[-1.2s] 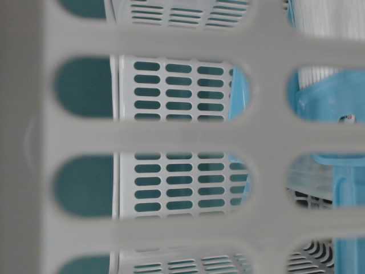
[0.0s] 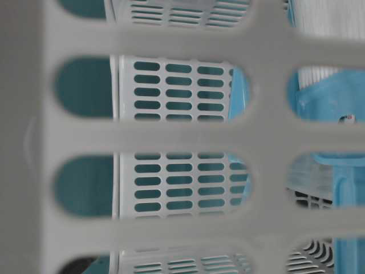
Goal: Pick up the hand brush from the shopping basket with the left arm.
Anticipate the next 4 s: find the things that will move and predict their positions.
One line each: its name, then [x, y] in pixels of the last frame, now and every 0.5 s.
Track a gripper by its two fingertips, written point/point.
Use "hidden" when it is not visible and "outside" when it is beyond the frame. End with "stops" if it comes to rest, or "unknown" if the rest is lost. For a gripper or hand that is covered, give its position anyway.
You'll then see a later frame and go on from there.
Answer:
blue hand brush: [336, 131] [336, 131] [336, 131] [336, 131] [337, 131] [338, 131] [282, 124] hidden hidden
black robot gripper: outside outside [314, 248]/[311, 273] [344, 247]/[341, 272] [362, 246]/[355, 271] [361, 246]/[348, 271] [297, 248]/[282, 271] outside outside

